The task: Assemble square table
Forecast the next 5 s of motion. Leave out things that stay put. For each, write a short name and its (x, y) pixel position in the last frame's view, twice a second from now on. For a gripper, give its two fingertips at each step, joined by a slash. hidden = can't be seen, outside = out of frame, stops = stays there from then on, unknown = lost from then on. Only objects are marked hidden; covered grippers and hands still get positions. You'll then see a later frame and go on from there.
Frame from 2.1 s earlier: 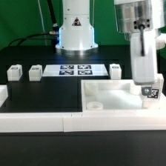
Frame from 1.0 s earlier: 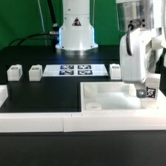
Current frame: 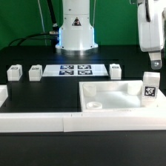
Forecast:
gripper: (160, 57)/(158, 66) (160, 58)/(158, 66) (151, 59)/(159, 64) (146, 60)/(163, 65) (126, 70)/(150, 71) (121, 71)/(146, 69) (119, 72)/(143, 69) (110, 69)/(133, 68) (109, 68)/(131, 67) (105, 71)/(126, 72) (103, 73)/(125, 74)

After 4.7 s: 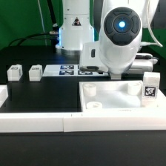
white table leg: (115, 72) (115, 72) (112, 71) (110, 68) (104, 54) (101, 51) (98, 55) (91, 59) (87, 64) (92, 74) (96, 84)
gripper: (103, 72)/(125, 73) (103, 73)/(125, 74) (108, 73)/(117, 74) (107, 73)/(116, 74) (97, 48)/(107, 49) (96, 49)/(107, 49) (96, 52)/(109, 52) (92, 53)/(106, 53) (79, 46)/(94, 47) (84, 58)/(99, 59) (91, 68)/(106, 69)

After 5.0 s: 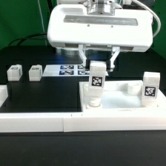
white table leg: (96, 84) (95, 86) (95, 88) (95, 88) (95, 88) (95, 88) (94, 88) (94, 88) (93, 89) (93, 90) (94, 90)
gripper: (91, 68)/(106, 69) (90, 76)/(105, 77) (83, 75)/(113, 78) (81, 75)/(115, 78) (74, 63)/(109, 62) (77, 75)/(111, 73) (78, 81)/(111, 79) (87, 81)/(102, 80) (85, 80)/(98, 82) (86, 80)/(92, 82) (94, 79)/(92, 84)

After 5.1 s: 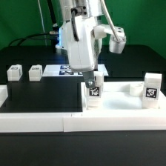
gripper: (94, 79)/(92, 84) (92, 78)/(106, 86) (80, 83)/(111, 85) (84, 84)/(103, 85) (89, 84)/(98, 87) (98, 84)/(97, 89) (98, 82)/(102, 92) (91, 83)/(109, 91) (85, 87)/(108, 90) (91, 87)/(100, 90) (98, 87)/(96, 92)

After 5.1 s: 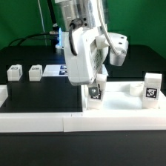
gripper: (98, 87)/(96, 92) (91, 86)/(103, 95) (83, 88)/(110, 93) (89, 90)/(105, 92) (90, 89)/(98, 93) (95, 89)/(93, 95) (96, 88)/(95, 97) (89, 89)/(106, 95) (84, 92)/(115, 91) (86, 91)/(100, 92) (90, 89)/(93, 93)

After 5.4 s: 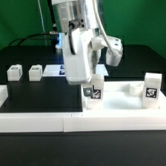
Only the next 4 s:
gripper: (92, 88)/(90, 93) (93, 88)/(87, 93) (96, 86)/(84, 94) (102, 81)/(85, 92) (115, 58)/(100, 67) (115, 59)/(100, 68) (108, 61)/(102, 65) (99, 65)/(108, 66) (77, 68)/(105, 66)

